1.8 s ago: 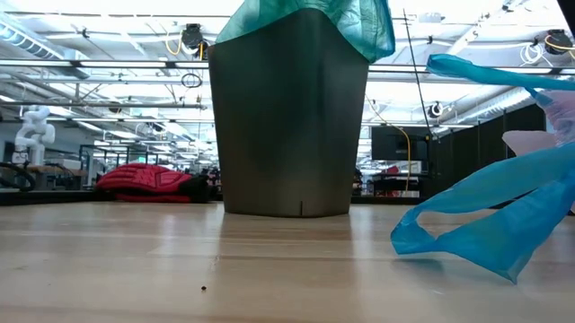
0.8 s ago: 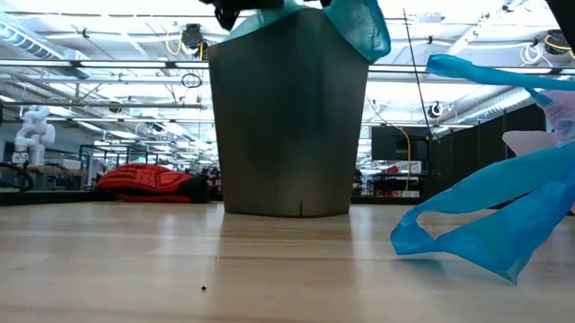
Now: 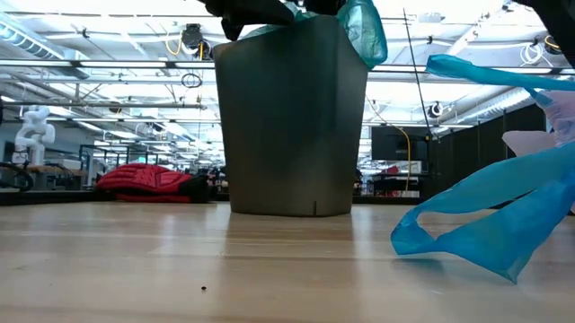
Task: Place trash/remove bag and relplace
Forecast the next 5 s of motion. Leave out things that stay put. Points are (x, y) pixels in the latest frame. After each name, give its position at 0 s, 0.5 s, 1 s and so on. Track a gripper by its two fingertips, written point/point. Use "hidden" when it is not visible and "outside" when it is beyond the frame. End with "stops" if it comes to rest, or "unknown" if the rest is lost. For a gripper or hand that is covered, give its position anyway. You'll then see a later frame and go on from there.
robot's left gripper: (289, 18)/(289, 18) (287, 12)/(287, 12) outside (297, 4)/(297, 4) (300, 31)/(300, 31) outside outside outside outside outside outside
robot's right gripper: (306, 59)/(307, 64) (300, 88)/(302, 95) (298, 48)/(298, 48) (289, 27)/(289, 27) (293, 24)/(293, 24) (291, 31)/(291, 31) (290, 23)/(290, 23) (286, 20)/(286, 20) (295, 22)/(295, 22) (288, 51)/(288, 51) outside

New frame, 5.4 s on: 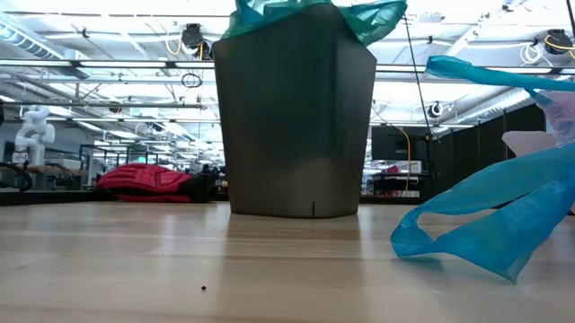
teal trash bag: (307, 43) (308, 43) (309, 39) (304, 42) (298, 39) (296, 44) (295, 50) (295, 56) (291, 57) stops
robot's left gripper: outside outside outside outside outside outside (234, 13)/(234, 13) (225, 59)/(225, 59) (220, 73)/(220, 73) (212, 85)/(212, 85) (219, 55)/(223, 55)
robot's right gripper: outside (275, 37)/(275, 37) (248, 1)/(248, 1) (251, 40)/(251, 40) (281, 97)/(281, 97) (285, 130)/(285, 130) (285, 145)/(285, 145) (272, 136)/(272, 136) (271, 99)/(271, 99) (272, 107)/(272, 107) (272, 108)/(272, 108)

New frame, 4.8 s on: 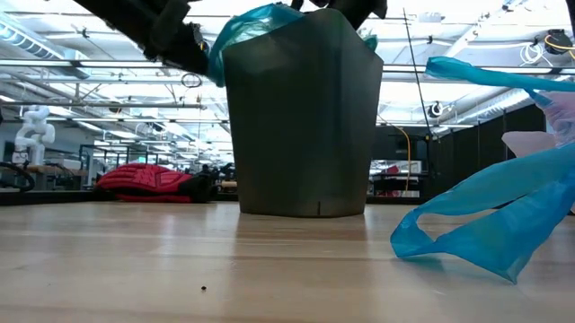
robot's left gripper: (216, 75)/(218, 74) (206, 60)/(209, 64) (208, 38)/(211, 41) (208, 15)/(210, 16) (242, 32)/(241, 30) (242, 11)/(240, 12) (247, 36)/(245, 42) (249, 56)/(249, 56) (256, 89)/(256, 90) (251, 11)/(248, 10) (245, 16)/(240, 12)

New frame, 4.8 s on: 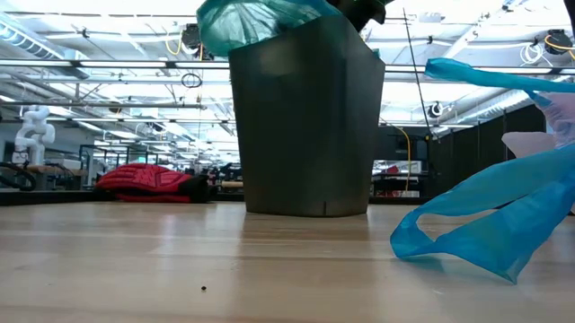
teal trash bag: (286, 47) (287, 54) (287, 52) (286, 48) (287, 45) (288, 44) (289, 44) (289, 43) (290, 44) (293, 48) (297, 52)
robot's left gripper: outside (253, 31)/(247, 28) outside (229, 19)/(230, 15) (244, 68)/(244, 68) (246, 64)/(246, 64) (246, 65)/(246, 65) (246, 64)/(246, 64) (246, 64)/(246, 64) (246, 64)/(246, 64) (250, 58)/(250, 58)
robot's right gripper: (276, 112)/(276, 112) (276, 112)/(276, 112) (278, 113)/(278, 113) (274, 98)/(274, 98) (270, 87)/(270, 87) (287, 32)/(288, 35) (289, 12)/(288, 20) outside outside outside (342, 28)/(342, 28)

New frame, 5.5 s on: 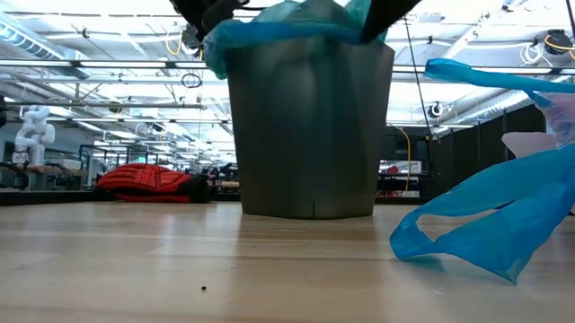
dark gray trash bin: (309, 115) (309, 115) (309, 115) (309, 115) (314, 114) (314, 114) (314, 114) (305, 112) (294, 111) (287, 109) (289, 109)
teal trash bag: (302, 57) (308, 59) (309, 59) (309, 59) (311, 57) (312, 57) (314, 58) (307, 58) (297, 58) (290, 58) (291, 58)
robot's left gripper: (248, 69)/(248, 69) (248, 71)/(248, 71) (248, 71)/(248, 71) (248, 71)/(248, 71) (248, 72)/(248, 72) (247, 72)/(247, 72) (247, 72)/(247, 72) (247, 72)/(247, 72) (240, 78)/(240, 78) (239, 78)/(239, 78) (243, 74)/(243, 74)
robot's right gripper: (361, 47)/(361, 47) (384, 14)/(387, 23) outside/(412, 5) (373, 24)/(385, 29) (375, 55)/(391, 58) (393, 50)/(394, 50) (409, 81)/(409, 81) (400, 97)/(400, 97) (389, 107)/(389, 107) (405, 77)/(414, 78) (345, 11)/(353, 23)

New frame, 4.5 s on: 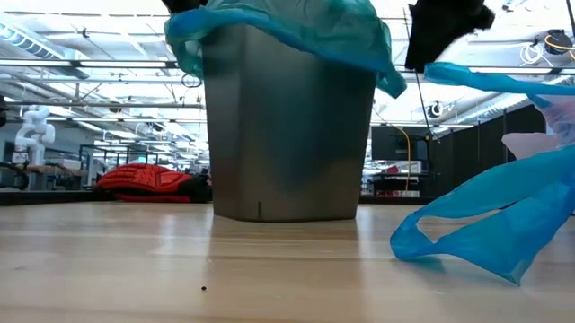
dark gray trash bin: (287, 109) (289, 109) (289, 109) (287, 108) (290, 107) (294, 104) (306, 101) (309, 100) (313, 99) (317, 99) (321, 99)
teal trash bag: (290, 58) (291, 58) (290, 58) (287, 57) (290, 56) (296, 52) (307, 46) (309, 44) (312, 43) (318, 43) (323, 43)
robot's left gripper: (239, 78)/(239, 78) (243, 74)/(243, 74) (242, 64)/(242, 64) (242, 64)/(242, 64) (243, 60)/(243, 60) (241, 70)/(241, 70) (238, 86)/(238, 86) (236, 69)/(235, 68) (204, 33)/(199, 25) (209, 38)/(200, 24) (206, 79)/(203, 76)
robot's right gripper: (405, 77)/(414, 78) (345, 11)/(353, 23) (319, 55)/(324, 65) (309, 60)/(309, 61) (316, 83)/(316, 83) (317, 90)/(317, 90) (316, 89)/(316, 89) (321, 94)/(321, 94) (322, 94)/(322, 94) (321, 92)/(321, 92) (326, 103)/(326, 103)

